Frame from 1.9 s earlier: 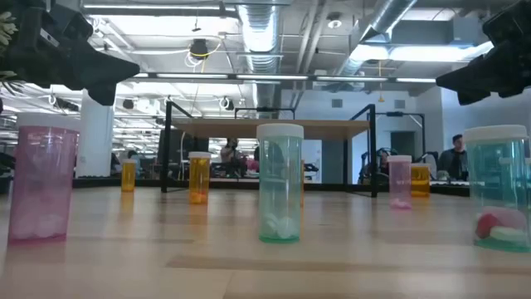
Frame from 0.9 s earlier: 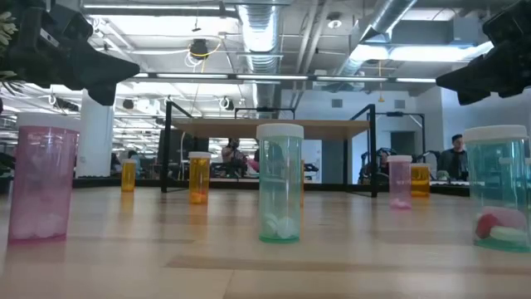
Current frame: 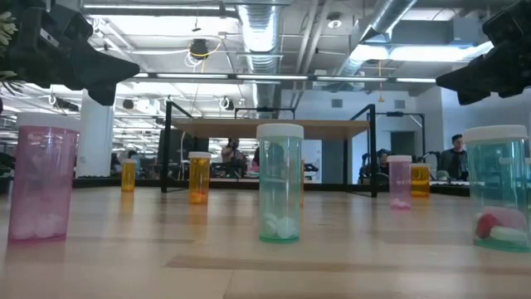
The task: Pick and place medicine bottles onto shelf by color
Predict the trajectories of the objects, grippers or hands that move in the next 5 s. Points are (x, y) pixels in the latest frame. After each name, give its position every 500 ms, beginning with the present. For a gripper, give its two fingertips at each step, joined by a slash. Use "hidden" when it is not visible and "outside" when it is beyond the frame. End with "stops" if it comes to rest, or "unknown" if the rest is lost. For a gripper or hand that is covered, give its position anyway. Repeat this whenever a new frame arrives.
robot's left gripper: (138, 72)/(138, 72) (138, 72)/(138, 72) (139, 72)/(139, 72) (141, 51)/(141, 51) (132, 51)/(132, 51) (130, 93)/(130, 93) (138, 82)/(138, 82) (118, 124)/(127, 121) (115, 136)/(128, 135) (116, 147)/(129, 146) (128, 157)/(141, 156)

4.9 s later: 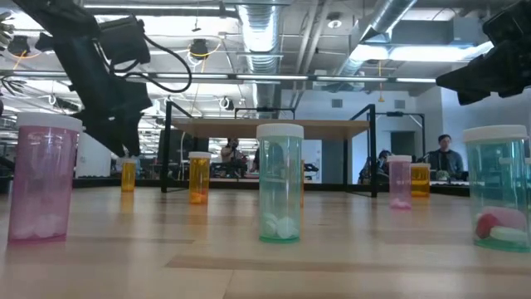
slim amber pill bottle: (128, 175) (133, 175) (132, 175) (132, 175) (133, 175) (131, 171) (144, 151) (181, 119) (211, 95) (211, 103) (211, 111)
robot's left gripper: (124, 155)/(137, 154) (131, 160)/(144, 161) (130, 154)/(143, 154) (128, 151)/(141, 151) (132, 166)/(144, 168) (134, 167)/(140, 168) (132, 127)/(139, 127) (175, 72)/(181, 70) (208, 99)/(214, 98) (207, 109)/(212, 109) (205, 110)/(213, 109)

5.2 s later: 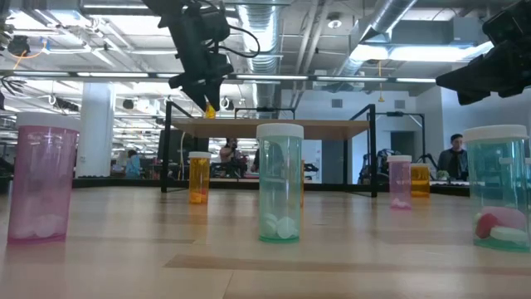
robot's left gripper: (205, 110)/(214, 109) (202, 107)/(213, 106) (190, 70)/(201, 67) (179, 34)/(186, 23) (169, 19)/outside (159, 9)/outside outside outside outside outside outside
robot's right gripper: (438, 83)/(435, 85) (438, 83)/(435, 85) (438, 83)/(435, 84) (438, 83)/(435, 85) (438, 83)/(435, 85) (438, 83)/(435, 84) (435, 51)/(432, 54) (425, 18)/(424, 21) (410, 51)/(411, 55) (420, 110)/(437, 115) (407, 146)/(428, 147)

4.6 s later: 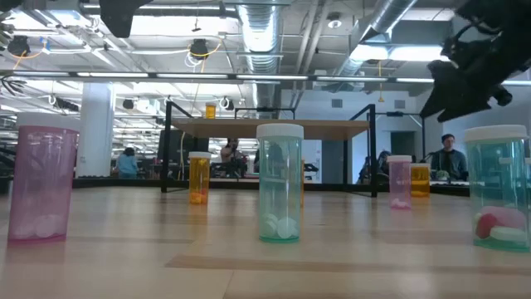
wide amber pill bottle: (420, 180) (420, 180) (420, 180) (420, 181) (421, 172) (411, 136) (378, 90) (346, 87) (333, 106) (328, 114) (329, 115)
robot's right gripper: (418, 118)/(437, 122) (401, 148)/(422, 149) (397, 170)/(418, 169) (400, 183)/(420, 183) (403, 179)/(416, 180) (395, 134)/(409, 138) (366, 75)/(378, 82) (320, 90)/(332, 94) (315, 116)/(328, 118) (313, 116)/(329, 119) (329, 78)/(344, 85)

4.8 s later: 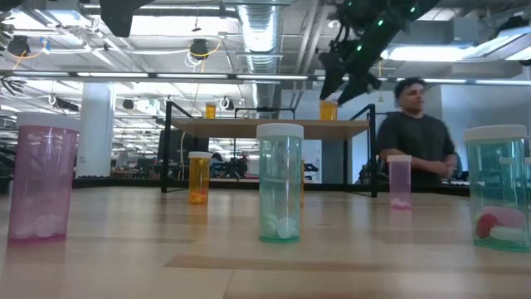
pink pill bottle: (400, 182) (400, 182) (400, 182) (400, 182) (400, 182) (398, 179) (389, 164) (360, 126) (330, 87) (337, 97) (338, 104)
robot's right gripper: (319, 98)/(337, 103) (344, 48)/(347, 62) (395, 112)/(383, 119) (395, 142)/(385, 144) (399, 161)/(389, 164) (394, 175)/(386, 176) (393, 177)/(389, 177) (351, 114)/(349, 118) (324, 82)/(326, 86) (334, 100)/(337, 103) (334, 104)/(337, 107)

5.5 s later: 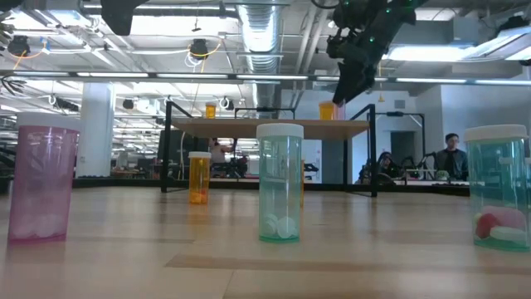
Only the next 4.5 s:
robot's left gripper: outside outside outside outside outside (167, 4)/outside stops
robot's right gripper: (333, 103)/(337, 107) (335, 87)/(340, 93) (348, 45)/(351, 57) (381, 46)/(376, 62) (376, 48)/(364, 63) (390, 63)/(375, 81) (352, 52)/(341, 70) (348, 41)/(337, 63) (339, 14)/(328, 40) (340, 16)/(328, 41)

